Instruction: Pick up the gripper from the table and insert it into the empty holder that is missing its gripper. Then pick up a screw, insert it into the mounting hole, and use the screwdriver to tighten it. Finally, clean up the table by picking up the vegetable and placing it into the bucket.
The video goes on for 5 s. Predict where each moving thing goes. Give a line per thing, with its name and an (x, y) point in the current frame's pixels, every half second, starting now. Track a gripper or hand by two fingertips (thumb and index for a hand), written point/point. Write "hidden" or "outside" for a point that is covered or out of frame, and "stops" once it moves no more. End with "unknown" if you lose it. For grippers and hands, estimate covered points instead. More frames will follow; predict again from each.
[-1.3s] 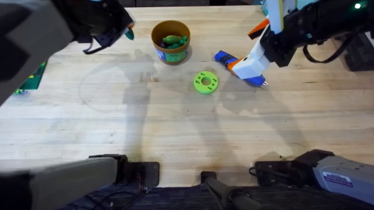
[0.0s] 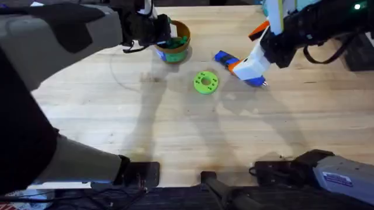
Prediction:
teal toy vegetable: (167, 23) (167, 19) (168, 31) (170, 42) stops
left gripper: (170, 26)/(162, 22) (170, 24)/(162, 18) (171, 26)/(153, 12) (164, 32)/(140, 10) (157, 40)/(132, 15) (152, 47)/(129, 21) (152, 47)/(129, 21) (146, 57)/(124, 30) (148, 57)/(117, 39) (149, 58)/(111, 48) (144, 61)/(107, 55)
right gripper: (228, 65)/(248, 36) (228, 65)/(248, 36) (228, 65)/(248, 36) (231, 66)/(253, 36) (237, 69)/(262, 40) (243, 72)/(270, 45) (243, 72)/(270, 45) (247, 71)/(278, 47) (254, 71)/(287, 51) (261, 70)/(295, 56) (267, 69)/(301, 60)
human hand: outside outside outside outside outside outside outside outside outside (236, 82)/(254, 65) (237, 82)/(252, 73)

